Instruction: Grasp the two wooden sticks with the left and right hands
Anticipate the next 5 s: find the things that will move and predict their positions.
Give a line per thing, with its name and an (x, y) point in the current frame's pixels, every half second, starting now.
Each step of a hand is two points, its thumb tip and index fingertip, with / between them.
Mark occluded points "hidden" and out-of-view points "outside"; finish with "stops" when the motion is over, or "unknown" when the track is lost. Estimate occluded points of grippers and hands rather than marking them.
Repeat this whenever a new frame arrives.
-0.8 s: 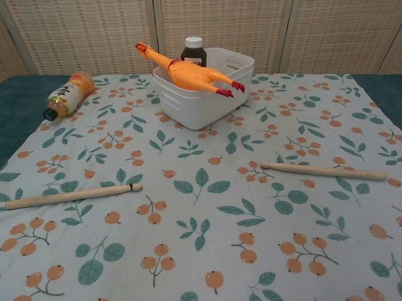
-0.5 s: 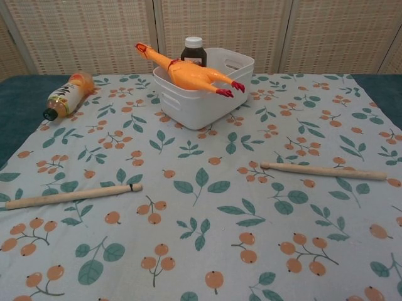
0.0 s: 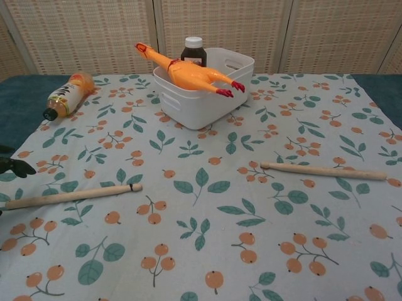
wooden drumstick with black band: (74, 196) (74, 196) (73, 197) (73, 192) (64, 178) (51, 169) (42, 166) (43, 167) (42, 167) (41, 156) (70, 133)
plain wooden drumstick: (324, 171) (324, 171) (324, 171) (324, 171) (324, 171) (324, 171) (324, 171) (324, 173) (325, 173) (326, 163) (303, 136)
left robot hand: (1, 213)/(35, 172) (30, 215)/(52, 191) (30, 213)/(44, 196) (31, 206)/(40, 193) (20, 193)/(28, 180) (7, 185)/(13, 172) (0, 182)/(3, 170) (0, 183)/(4, 170) (0, 184)/(3, 171) (0, 175)/(2, 162) (28, 154)/(34, 140)
right robot hand: outside outside outside outside outside outside (372, 180)/(357, 157) (363, 186)/(353, 170) (361, 190)/(356, 176) (361, 180)/(358, 167) (338, 160)/(337, 147)

